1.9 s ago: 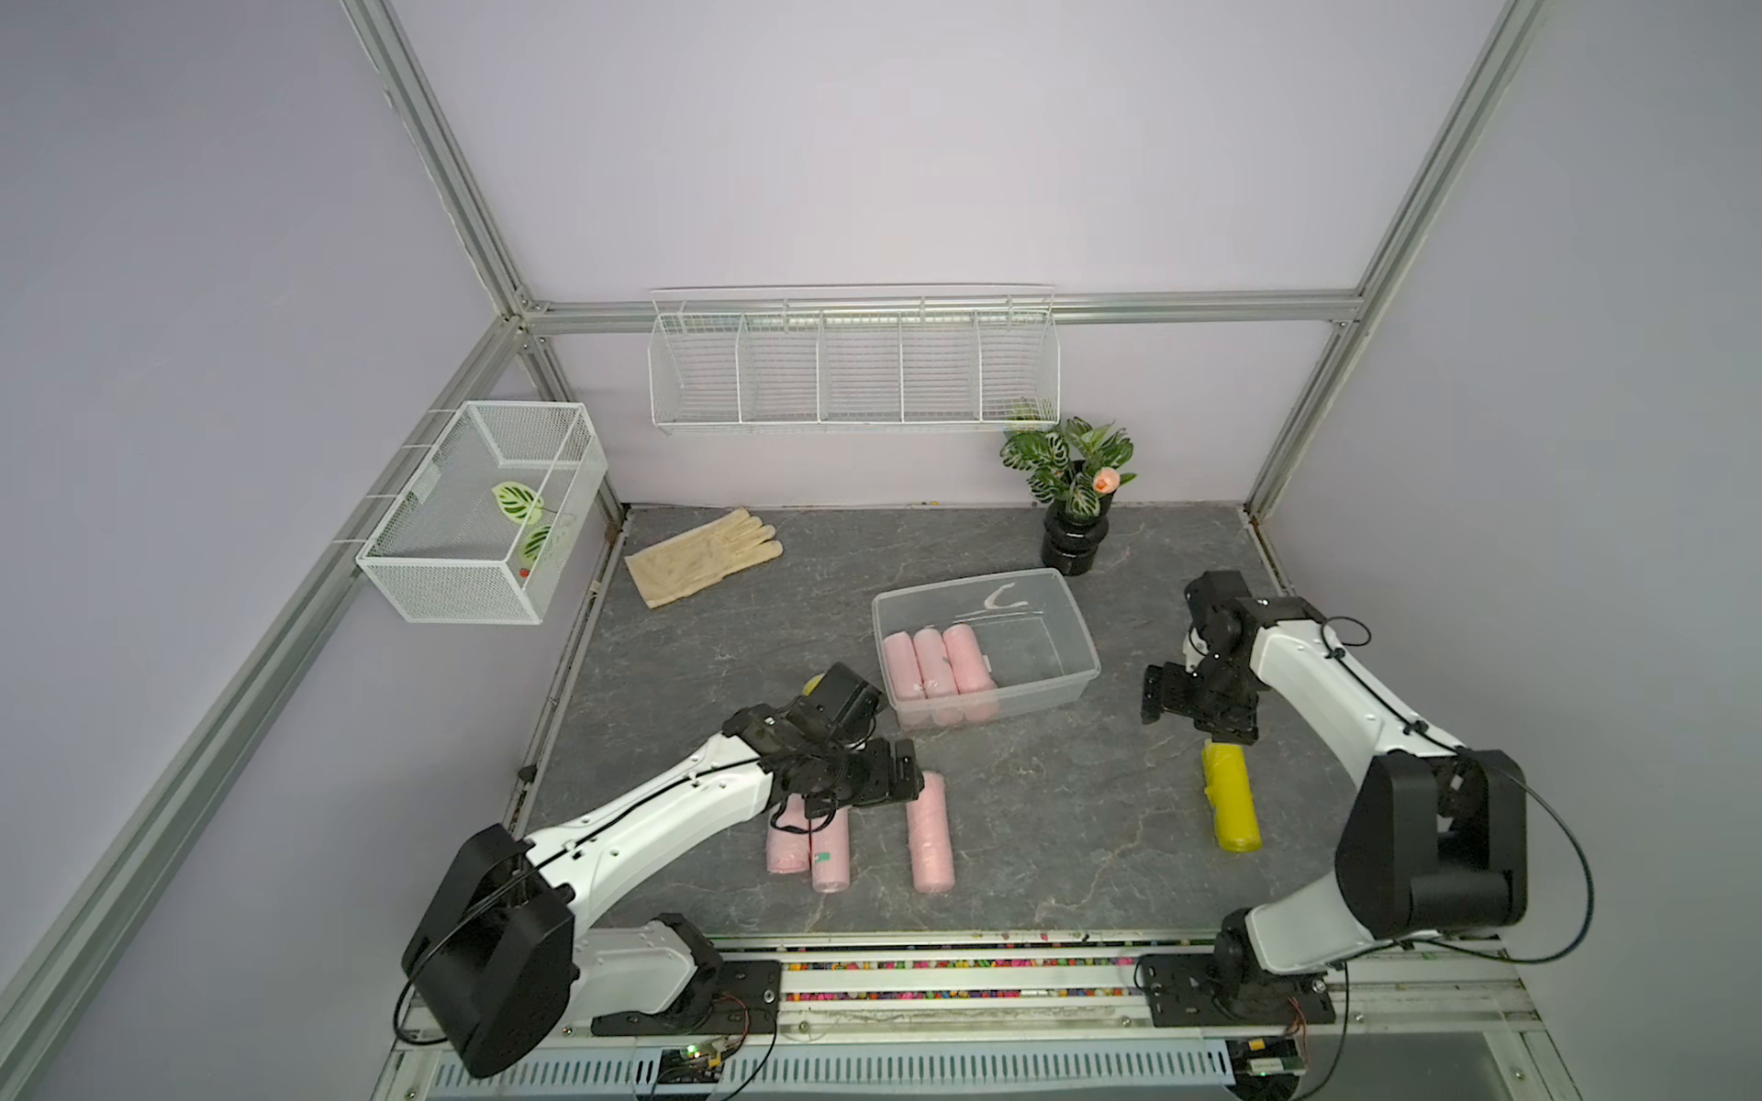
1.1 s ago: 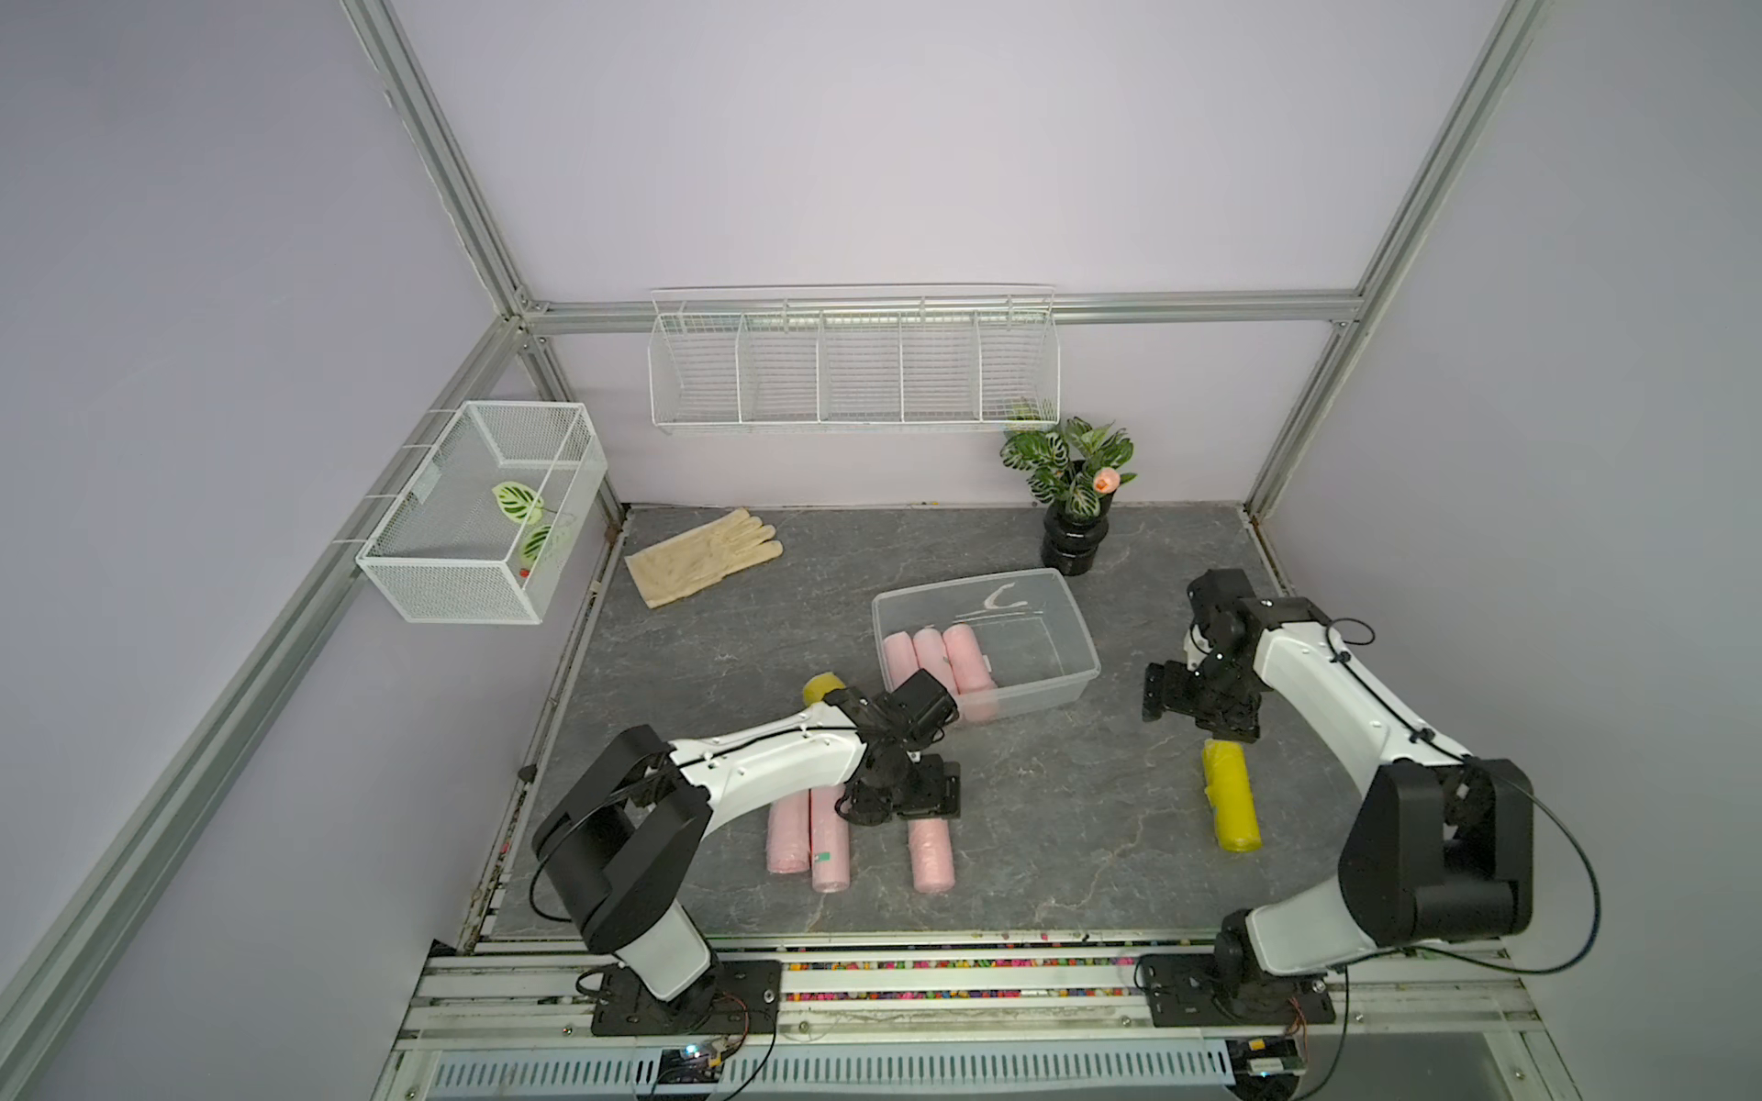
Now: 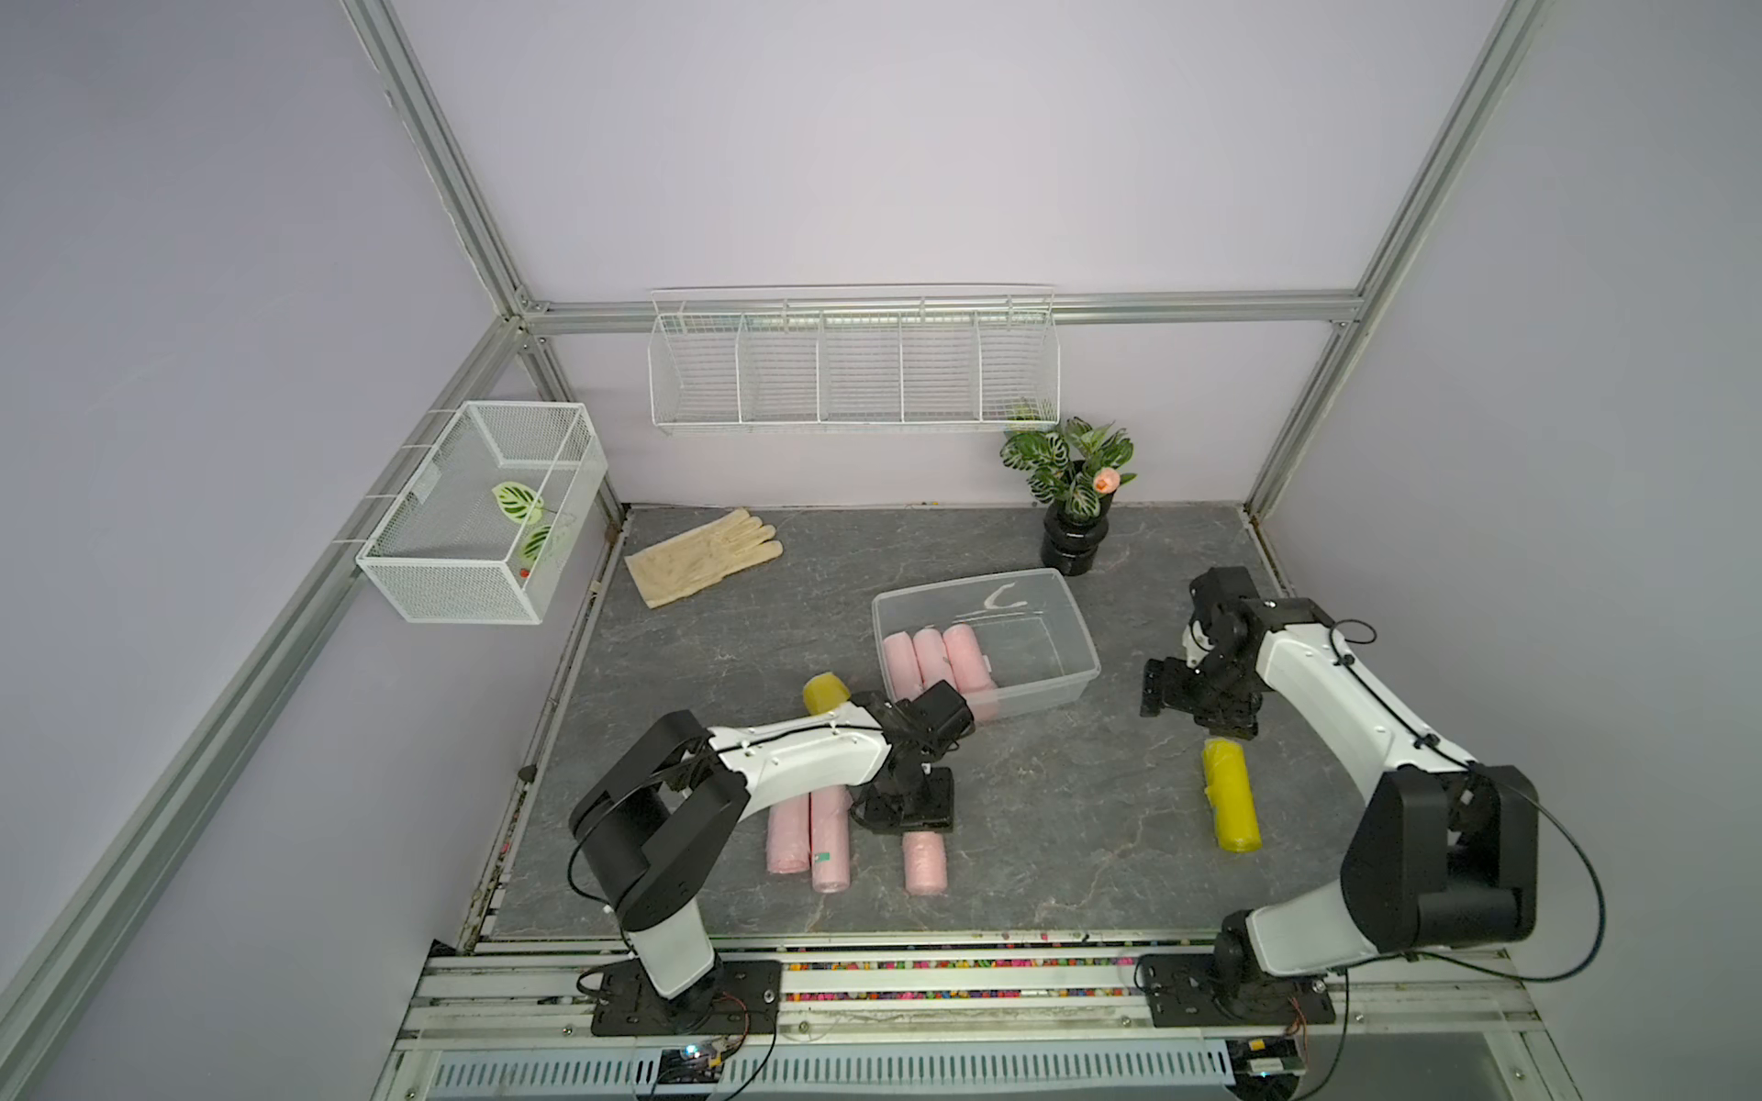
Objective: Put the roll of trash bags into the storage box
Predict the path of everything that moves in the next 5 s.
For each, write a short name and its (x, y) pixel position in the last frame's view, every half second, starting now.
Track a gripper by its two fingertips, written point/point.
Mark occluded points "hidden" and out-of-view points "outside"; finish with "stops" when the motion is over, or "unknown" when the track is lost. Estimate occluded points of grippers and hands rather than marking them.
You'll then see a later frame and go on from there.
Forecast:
pink trash bag roll: (922, 831) (934, 811) (947, 772) (963, 654) (980, 611) (989, 623) (998, 639) (1002, 641) (1010, 644) stops
robot's left gripper: (906, 832)/(945, 830) (909, 827)/(943, 826) (939, 783)/(972, 783) (958, 653)/(990, 649) (975, 608)/(1002, 601) (989, 629)/(1014, 620) (999, 635)/(1023, 624) (997, 641)/(1024, 629) (994, 642)/(1027, 629) (990, 644)/(1027, 629) (959, 621)/(1003, 606)
robot's right gripper: (1143, 712)/(1208, 730) (1143, 712)/(1208, 729) (1143, 712)/(1207, 729) (1143, 712)/(1208, 729) (1143, 712)/(1208, 729) (1143, 712)/(1207, 729) (1143, 712)/(1207, 729) (1142, 712)/(1207, 729) (1142, 712)/(1207, 729) (1143, 710)/(1208, 727) (1122, 678)/(1185, 691)

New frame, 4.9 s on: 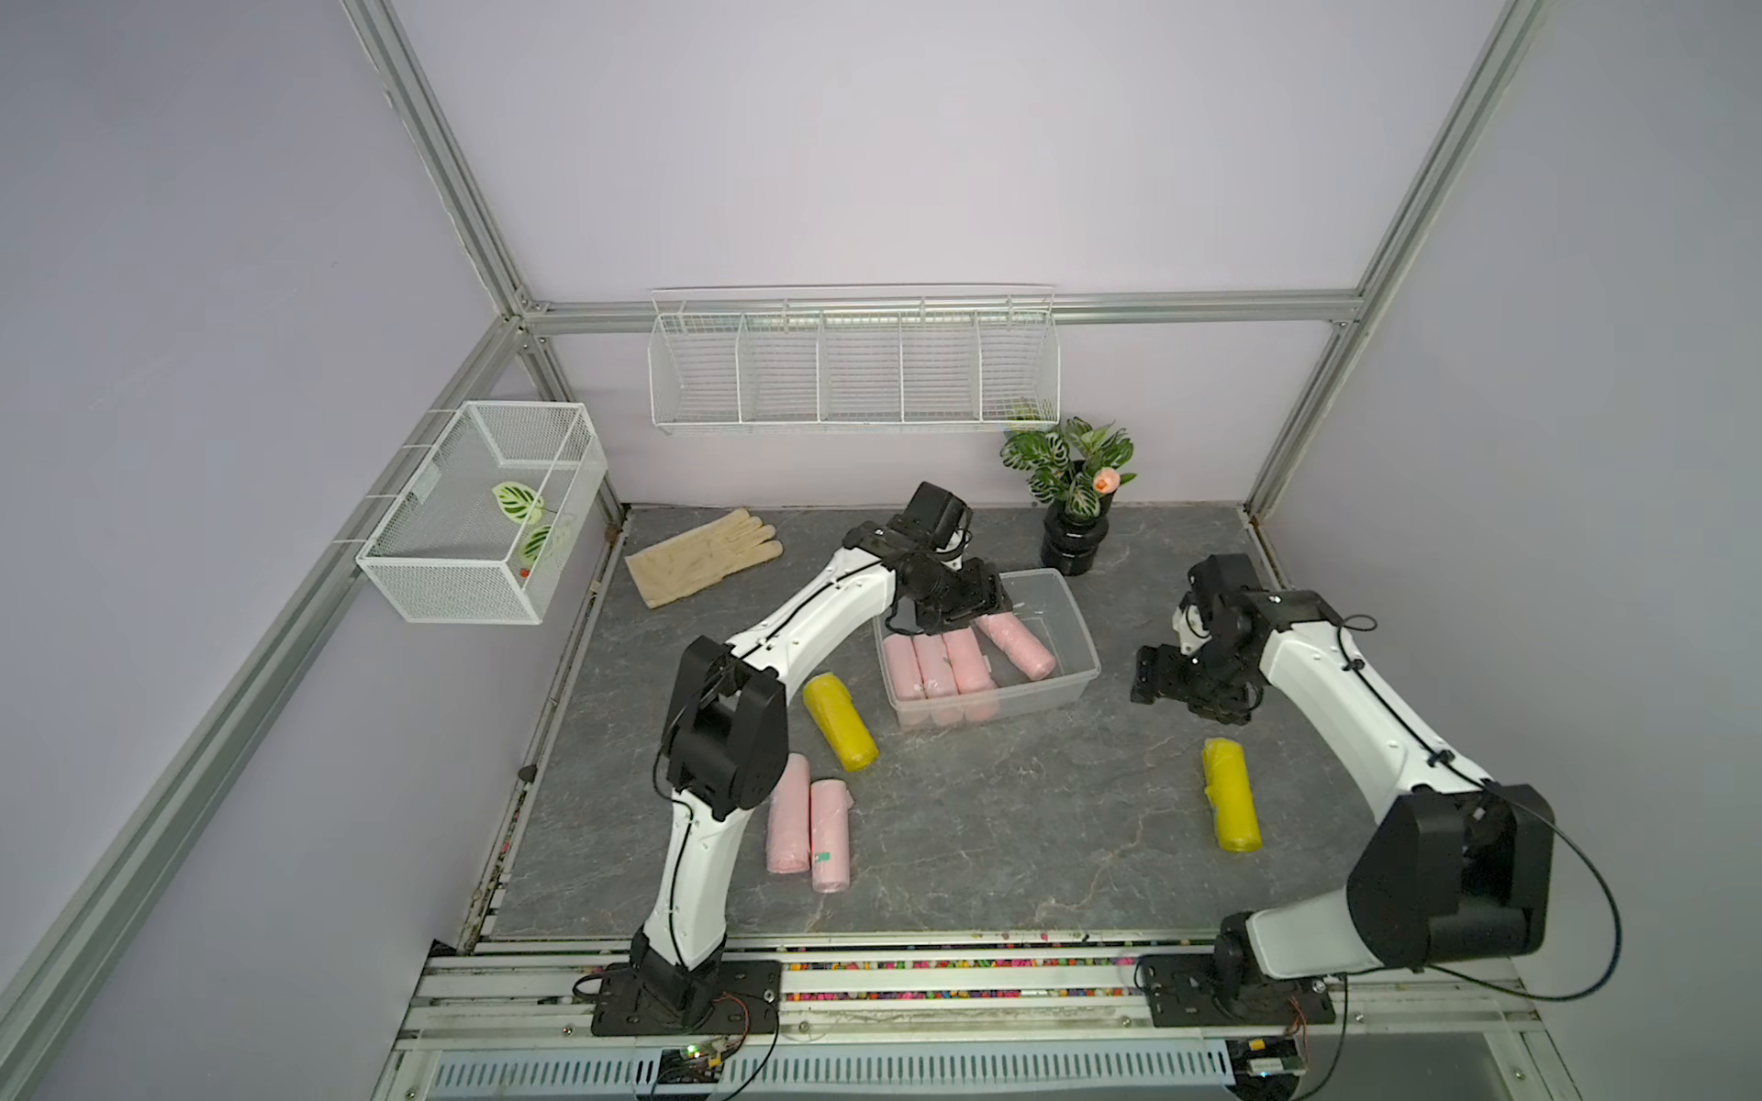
robot's left gripper: (970, 624)/(1012, 609) (867, 653)/(918, 634) (815, 743)/(869, 720) (805, 786)/(859, 760) (806, 786)/(859, 759) (806, 788)/(859, 761) (806, 789)/(859, 762) (805, 791)/(859, 765) (800, 798)/(856, 771) (796, 806)/(853, 779) (811, 828)/(869, 806)
robot's right gripper: (1133, 697)/(1196, 712) (1026, 601)/(1084, 598) (991, 627)/(1042, 617) (992, 646)/(1040, 632) (992, 646)/(1029, 636) (991, 648)/(1023, 642) (993, 680)/(1025, 679) (994, 676)/(1027, 674) (996, 659)/(1041, 653) (994, 642)/(1044, 634) (1000, 669)/(1052, 661)

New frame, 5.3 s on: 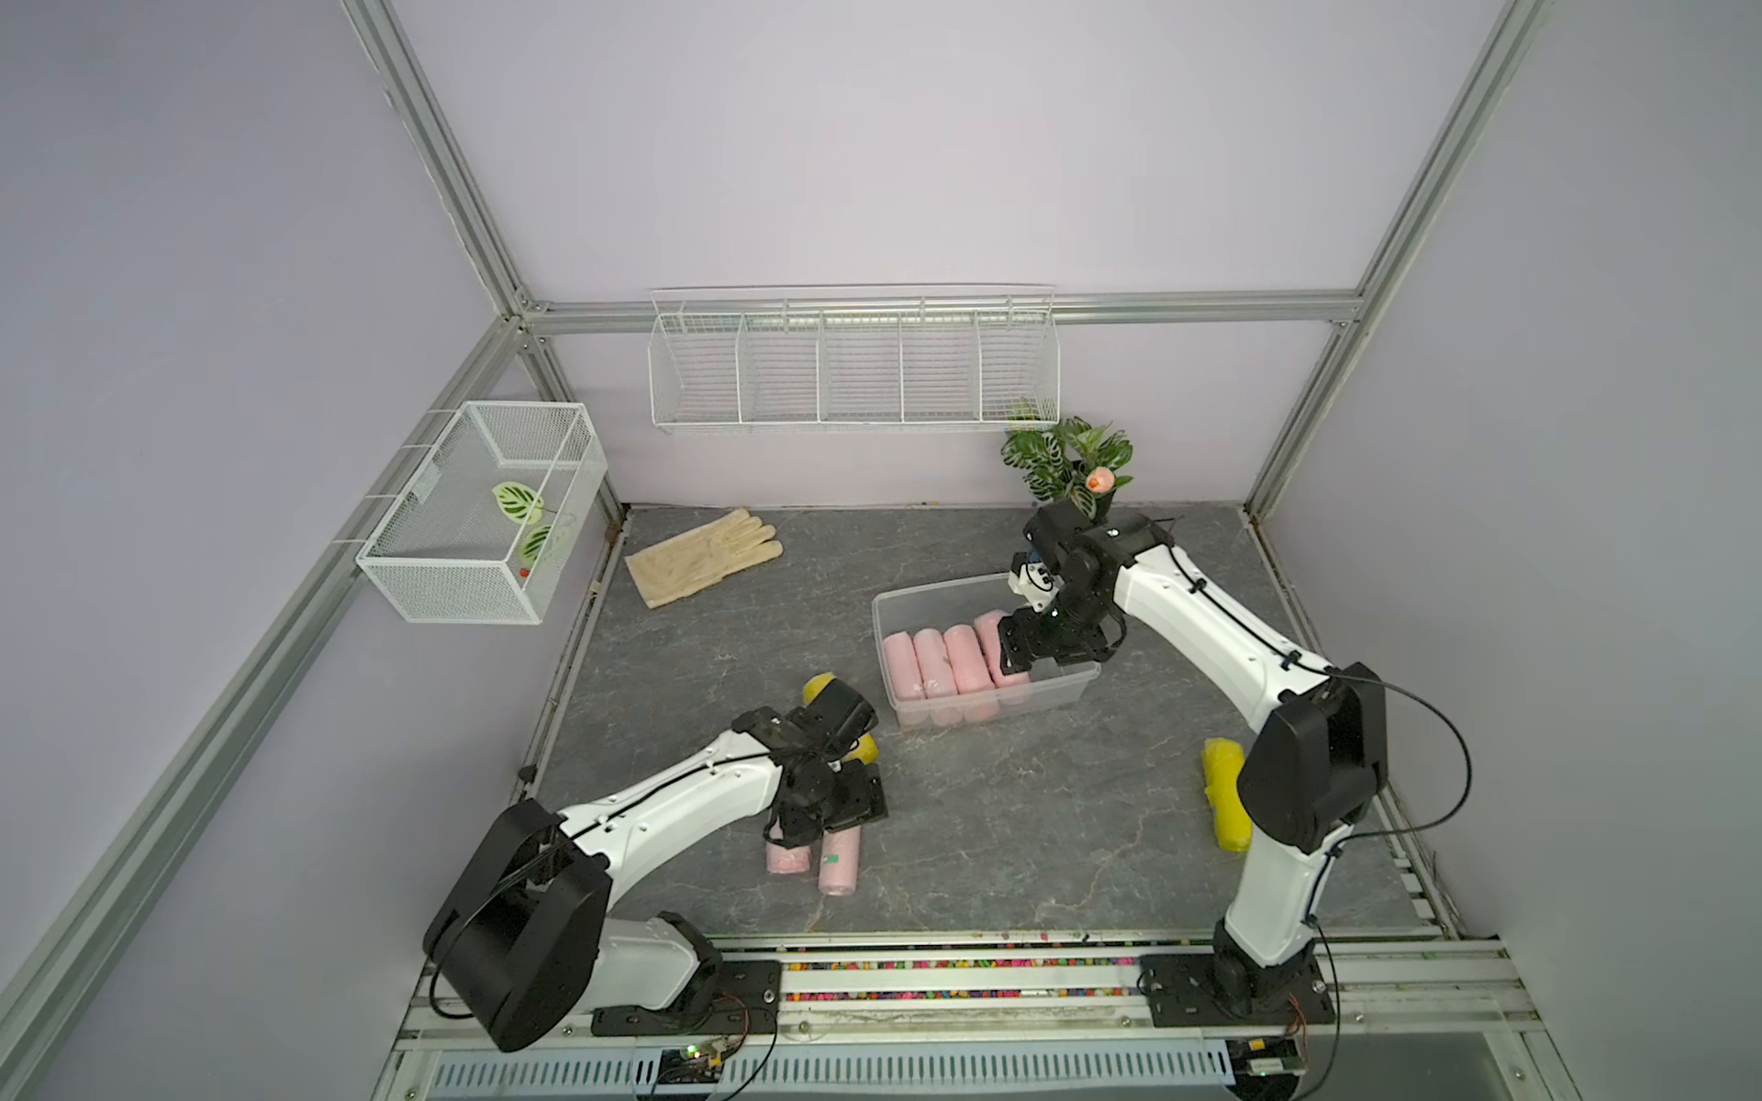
pink trash bag roll with label: (840, 837) (855, 840) (856, 840) (858, 836) (888, 795) (954, 696) (1008, 631) (1032, 635) stops
robot's left gripper: (821, 834)/(880, 814) (836, 840)/(895, 826) (825, 850)/(878, 848) (839, 850)/(875, 853) (869, 815)/(903, 815) (942, 697)/(973, 693) (1013, 636)/(1042, 632) (1036, 650)/(1064, 640) (1034, 655)/(1064, 642) (1030, 654)/(1063, 640) (1011, 622)/(1052, 608)
robot's right gripper: (1005, 670)/(1057, 662) (1022, 669)/(1075, 663) (1029, 673)/(1082, 668) (1033, 672)/(1086, 667) (1072, 649)/(1127, 652) (1104, 656)/(1159, 664) (1111, 662)/(1167, 672) stops

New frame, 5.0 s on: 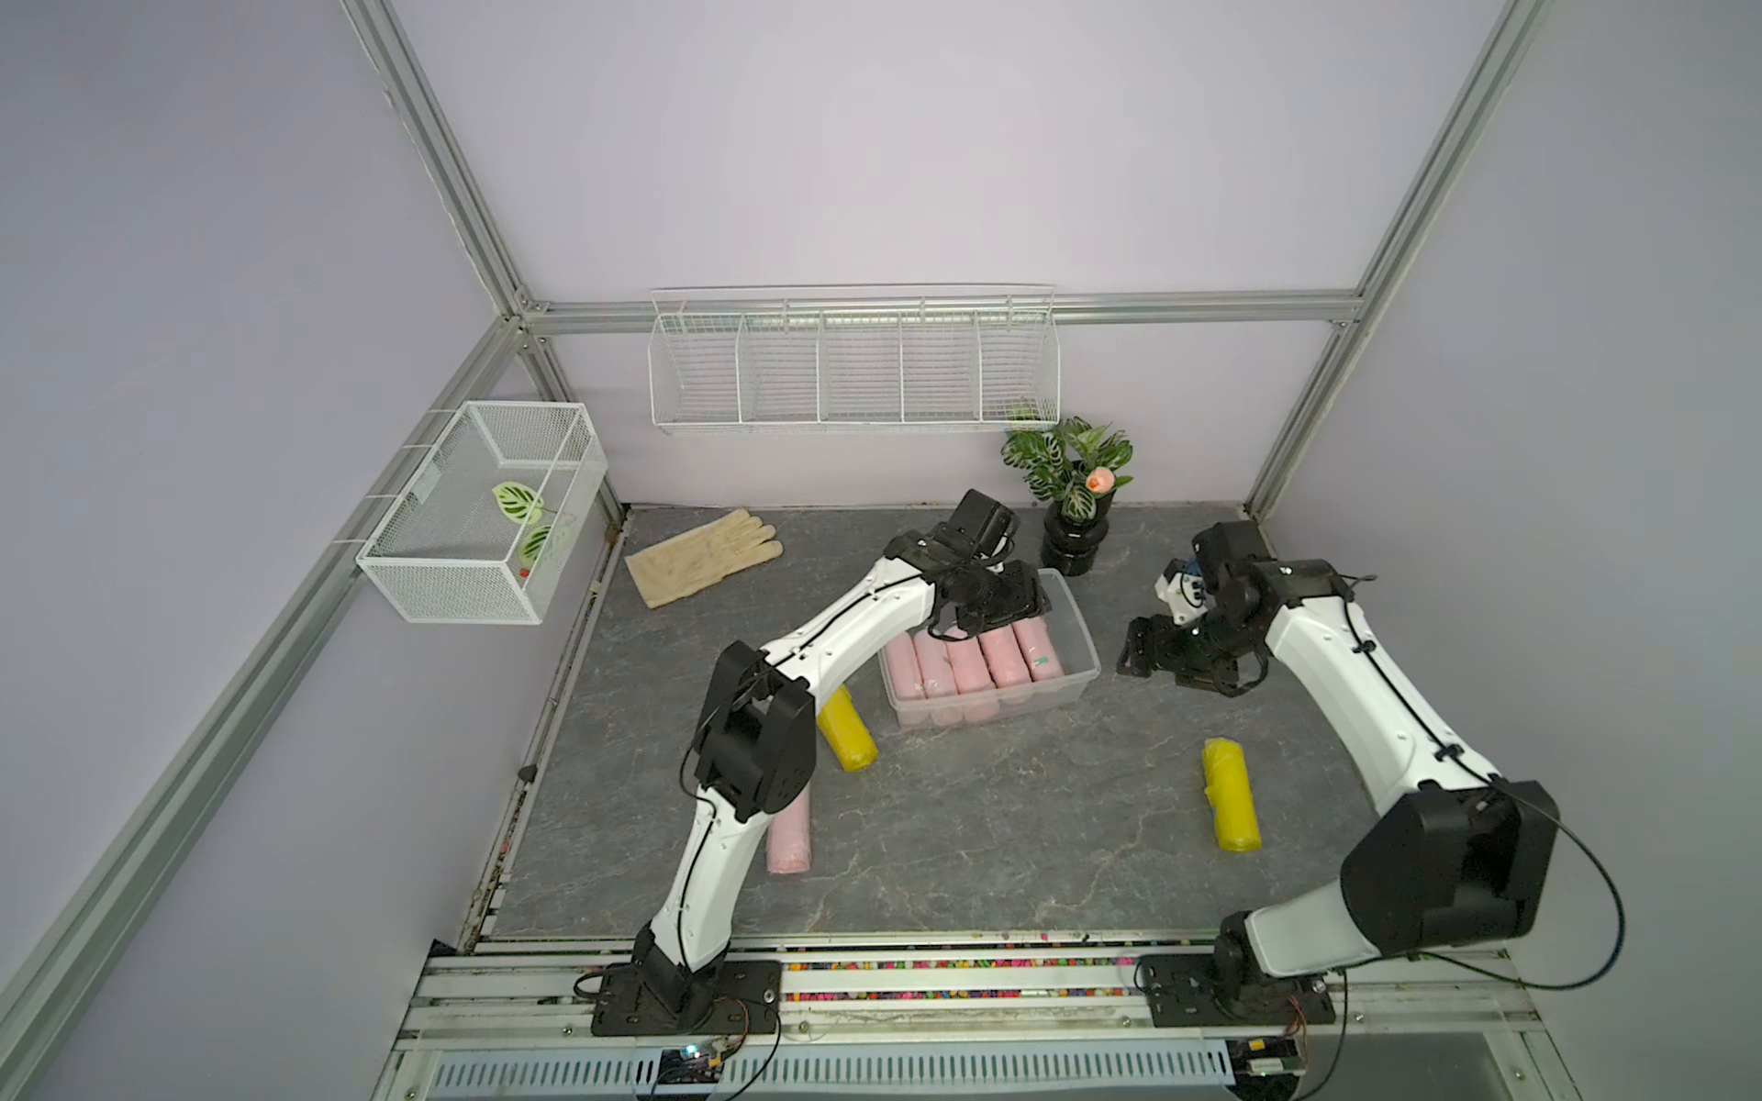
pink trash bag roll: (790, 815) (790, 815) (790, 815) (790, 815) (791, 815) (798, 809) (810, 777) (822, 746) (856, 679) (942, 610) (1008, 602)
robot's left gripper: (1011, 622)/(1052, 608) (864, 689)/(929, 682) (767, 786)/(844, 781) (755, 809)/(830, 801) (758, 817)/(827, 809) (776, 822)/(821, 817) (785, 825)/(820, 820) (792, 813)/(819, 807) (844, 682)/(872, 675) (943, 610)/(968, 604) (1012, 615)/(1035, 611)

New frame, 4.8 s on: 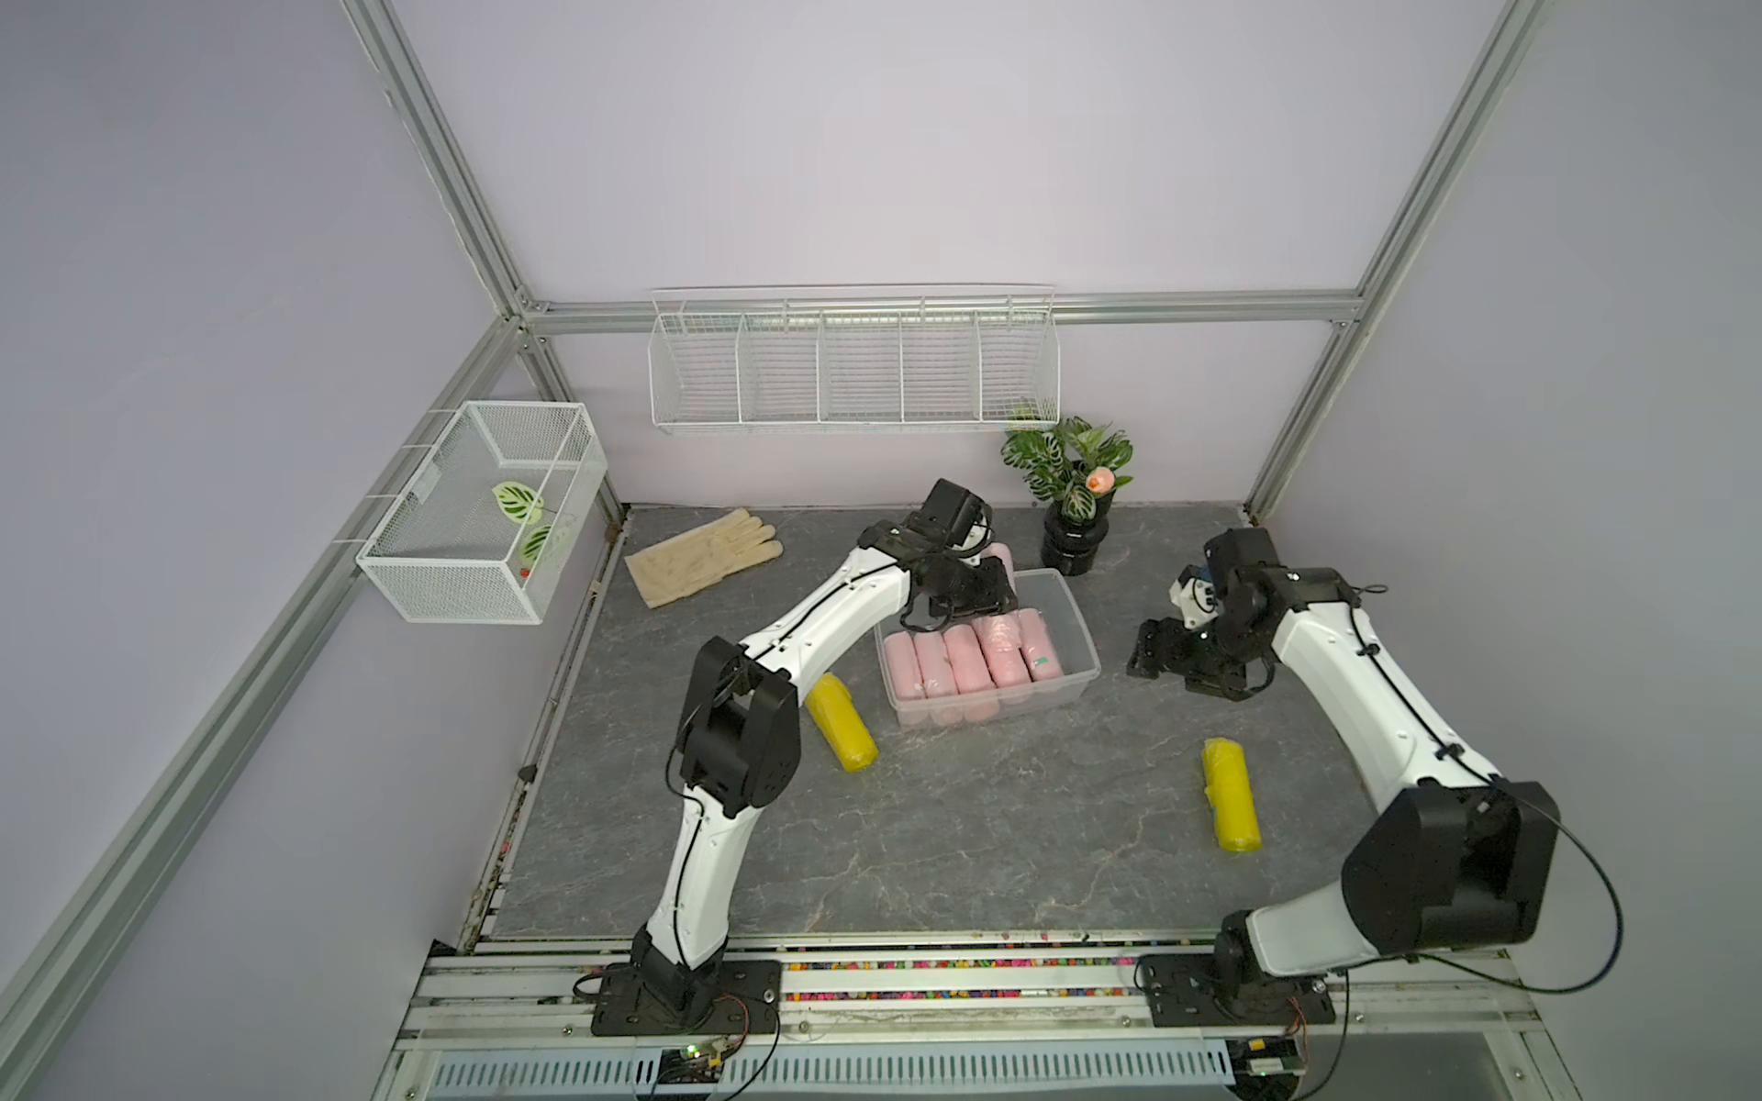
pink trash bag roll: (997, 600) (1024, 605) (1047, 611) (1051, 622) (1054, 631) stops
robot's left gripper: (994, 610)/(1018, 606) (1025, 616)/(1049, 612) (1048, 626)/(1072, 619) (1056, 634)/(1080, 623) (1052, 640)/(1082, 627) (1040, 638)/(1077, 625) (1031, 624)/(1072, 613) (1060, 623)/(1092, 612) (1065, 652)/(1096, 642) stops
robot's right gripper: (1129, 670)/(1185, 685) (1141, 670)/(1196, 688) (1142, 673)/(1198, 691) (1145, 674)/(1200, 692) (1145, 673)/(1201, 691) (1146, 672)/(1203, 691) (1157, 684)/(1218, 703) (1164, 698)/(1227, 719) (1168, 712)/(1230, 735) (1169, 719)/(1232, 742) (1169, 726)/(1233, 750)

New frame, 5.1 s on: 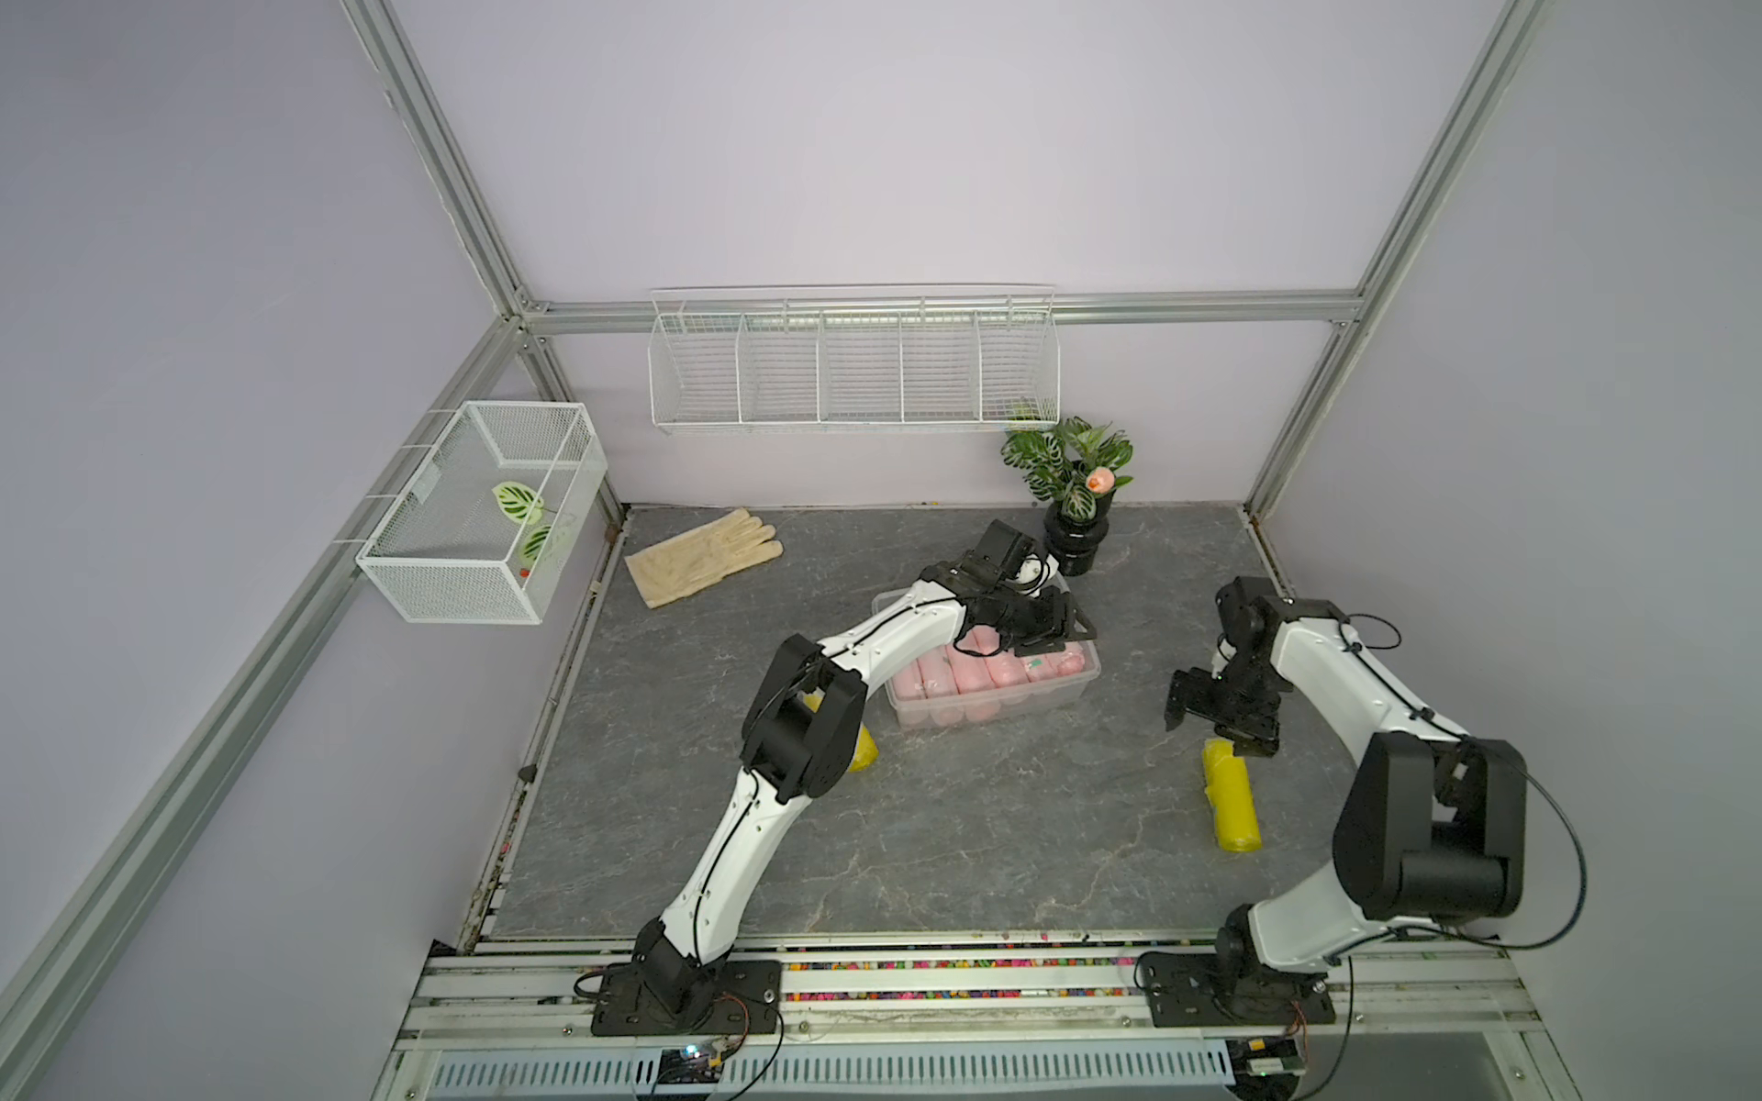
yellow trash bag roll: (1231, 793) (1231, 793) (1231, 793) (1228, 793) (1221, 794) (1214, 795) (1214, 795) (1214, 795) (1208, 783) (1201, 770) (1195, 757)
robot's left gripper: (1069, 648)/(1099, 638) (1070, 656)/(1099, 645) (1055, 653)/(1086, 642) (1031, 636)/(1062, 624) (1014, 620)/(1047, 608) (1009, 627)/(1042, 615) stops
robot's right gripper: (1170, 728)/(1233, 752) (1175, 736)/(1240, 760) (1182, 752)/(1251, 775) (1181, 771)/(1248, 788) (1168, 758)/(1221, 778) (1169, 751)/(1219, 775) (1168, 731)/(1236, 747) (1160, 758)/(1229, 754) (1170, 783)/(1229, 771) (1184, 783)/(1226, 774) (1168, 735)/(1202, 731)

